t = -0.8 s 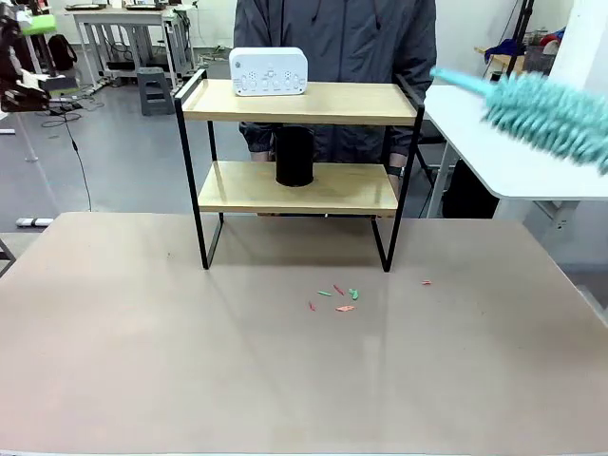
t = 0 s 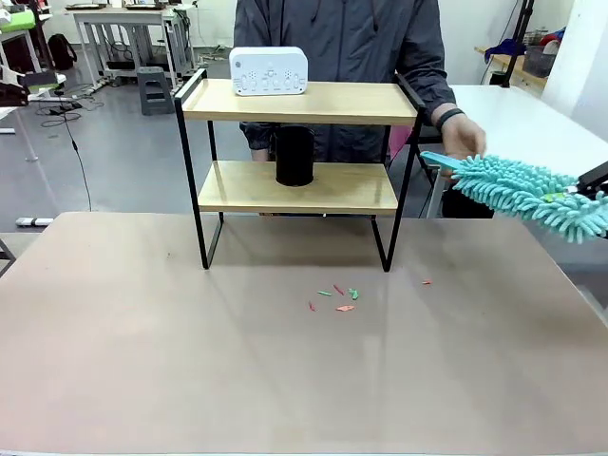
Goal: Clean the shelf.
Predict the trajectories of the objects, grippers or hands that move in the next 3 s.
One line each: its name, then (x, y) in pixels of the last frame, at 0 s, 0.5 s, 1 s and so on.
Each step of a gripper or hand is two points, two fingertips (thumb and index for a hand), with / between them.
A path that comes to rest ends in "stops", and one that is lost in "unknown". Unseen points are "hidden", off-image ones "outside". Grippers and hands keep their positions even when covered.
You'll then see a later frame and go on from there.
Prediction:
teal microfiber duster: (523, 192) (523, 188) (521, 187) (477, 105) (383, 61) (340, 44) (332, 44)
hand on the right: (479, 157)/(462, 176) (460, 156)/(447, 167) (458, 154)/(447, 165) (418, 136)/(410, 146) outside outside outside
robot's left gripper: (30, 19)/(58, 76) (30, 19)/(58, 76) (30, 19)/(58, 76) (32, 19)/(61, 77) (91, 74)/(120, 129) (69, 55)/(100, 111) (69, 56)/(101, 112)
robot's right gripper: (544, 211)/(545, 202) (544, 210)/(545, 202) (544, 218)/(546, 195) (565, 209)/(576, 160) (601, 135)/outside (603, 151)/outside (603, 149)/outside

